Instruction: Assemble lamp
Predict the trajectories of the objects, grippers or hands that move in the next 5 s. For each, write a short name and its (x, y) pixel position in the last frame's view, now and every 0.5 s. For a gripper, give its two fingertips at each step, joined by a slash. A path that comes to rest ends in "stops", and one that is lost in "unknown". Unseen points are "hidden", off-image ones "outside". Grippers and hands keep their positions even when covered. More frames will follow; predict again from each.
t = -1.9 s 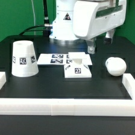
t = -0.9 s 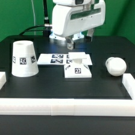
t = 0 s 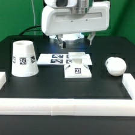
white lamp base: (78, 67) (78, 67) (78, 67) (78, 67) (78, 67) (79, 68) (81, 71) (89, 79) (102, 86) (114, 90) (116, 90)
gripper: (66, 47)/(86, 45) (66, 46)/(88, 46) (67, 51)/(89, 51) (67, 56)/(88, 56) (67, 58)/(86, 57) (69, 58)/(85, 57) (71, 60)/(88, 60) (78, 68)/(97, 67) (91, 76)/(112, 75) (102, 79)/(124, 78) (105, 79)/(127, 77)

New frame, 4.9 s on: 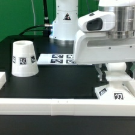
white lamp base: (116, 90) (114, 92) stops
gripper: (105, 79)/(127, 77) (102, 79)/(130, 77) (100, 64)/(126, 62) (108, 56)/(132, 54) (111, 60)/(134, 58) (108, 60)/(130, 59) (106, 61)/(128, 60) (104, 62)/(125, 61) (104, 67)/(125, 66) (103, 71)/(124, 70) (104, 71)/(121, 70)

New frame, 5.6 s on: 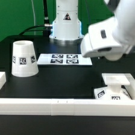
white lamp base: (114, 92) (114, 92) (114, 92) (114, 92) (114, 92) (114, 92) (114, 92) (114, 92) (113, 91) (112, 90) (114, 90)
white lamp bulb: (113, 51) (111, 44) (110, 40) (110, 41) (110, 42) (115, 40) (119, 42) (120, 47) (118, 51) (117, 56) (119, 58)
gripper: (103, 56)/(121, 53) (103, 55)/(123, 52) (101, 41)/(122, 38) (100, 45)/(122, 42) (102, 41)/(124, 39) (104, 41)/(127, 38) (107, 39)/(131, 38) (112, 45)/outside (109, 49)/(133, 47) (108, 55)/(131, 53) (110, 56)/(133, 55)

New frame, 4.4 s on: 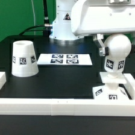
white lamp base: (112, 90) (114, 90) (114, 90) (114, 90) (114, 90) (114, 90) (114, 90) (115, 90) (116, 90) (117, 90) (117, 91)
white lamp bulb: (117, 56) (119, 58) (121, 58) (120, 57) (120, 57) (120, 57) (120, 57) (119, 57) (120, 57) (120, 57) (121, 58)
gripper: (108, 54)/(130, 52) (110, 57)/(133, 55) (108, 57)/outside (110, 45)/outside (108, 48)/(134, 46) (108, 51)/(134, 47) (106, 53)/(132, 49) (108, 53)/(129, 49) (108, 52)/(133, 50) (108, 52)/(133, 52) (110, 50)/(133, 53)

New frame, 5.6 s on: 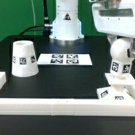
white lamp base: (117, 92) (117, 92) (117, 92) (117, 92) (117, 92) (117, 92) (117, 92) (117, 92) (117, 92) (115, 91) (113, 90)
white lamp bulb: (123, 58) (122, 58) (122, 58) (122, 58) (122, 58) (122, 58) (122, 58) (122, 58) (122, 58) (120, 58) (118, 58)
gripper: (117, 51)/(131, 55) (114, 49)/(134, 55) (111, 50)/outside (105, 52)/outside (106, 54)/(134, 50) (110, 57)/(132, 51) (117, 58)/(127, 50) (128, 59)/(124, 50) (131, 59)/(118, 51) (128, 58)/(119, 51) (117, 58)/(121, 51)

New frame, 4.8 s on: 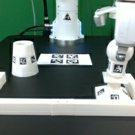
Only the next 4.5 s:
white lamp base: (114, 90) (112, 89) (113, 89) (115, 89) (116, 89) (117, 89) (117, 90) (118, 90) (119, 89) (116, 91)
white lamp bulb: (119, 58) (117, 57) (117, 57) (118, 57) (120, 57) (120, 57) (123, 58) (126, 58) (128, 59) (122, 60)
gripper: (121, 58)/(120, 51) (114, 58)/(123, 51) (111, 57)/(127, 52) (108, 56)/(131, 53) (107, 54)/(133, 55) (109, 53)/(133, 56) (113, 52)/(133, 58) (119, 52)/(134, 58) (128, 53)/(133, 58) (126, 51)/(134, 58)

